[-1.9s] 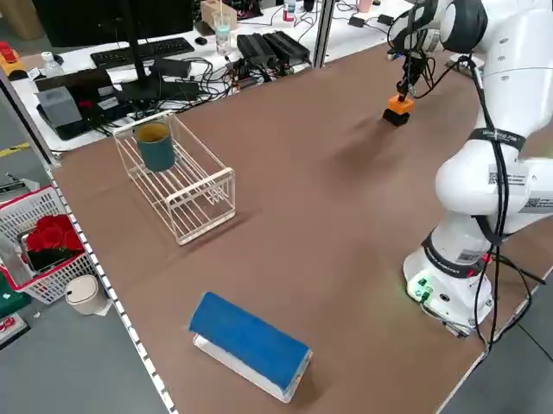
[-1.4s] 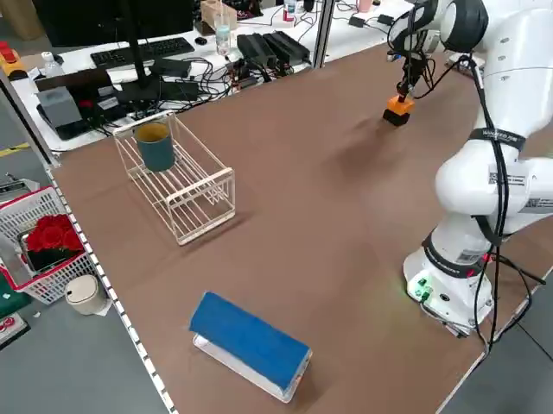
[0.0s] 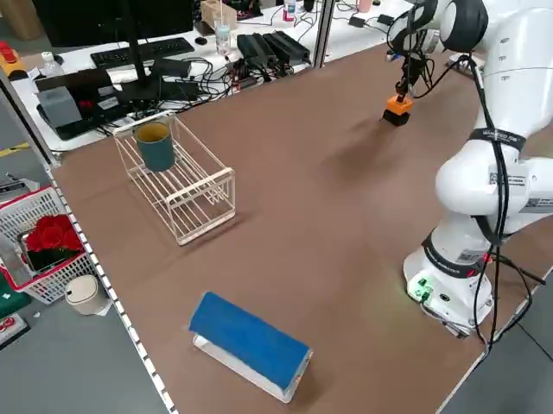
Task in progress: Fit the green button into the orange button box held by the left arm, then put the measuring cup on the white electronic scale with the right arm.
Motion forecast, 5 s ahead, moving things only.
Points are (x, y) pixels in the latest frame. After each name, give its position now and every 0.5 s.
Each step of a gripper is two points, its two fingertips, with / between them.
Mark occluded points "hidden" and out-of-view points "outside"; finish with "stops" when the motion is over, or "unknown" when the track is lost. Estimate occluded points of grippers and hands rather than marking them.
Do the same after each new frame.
black robot gripper: (398, 103)/(401, 102) (398, 102)/(401, 101) (398, 101)/(400, 101) (397, 101)/(400, 100) (397, 101)/(400, 100) (389, 89)/(393, 87) (375, 70)/(382, 66) (360, 51)/(371, 45) outside outside outside

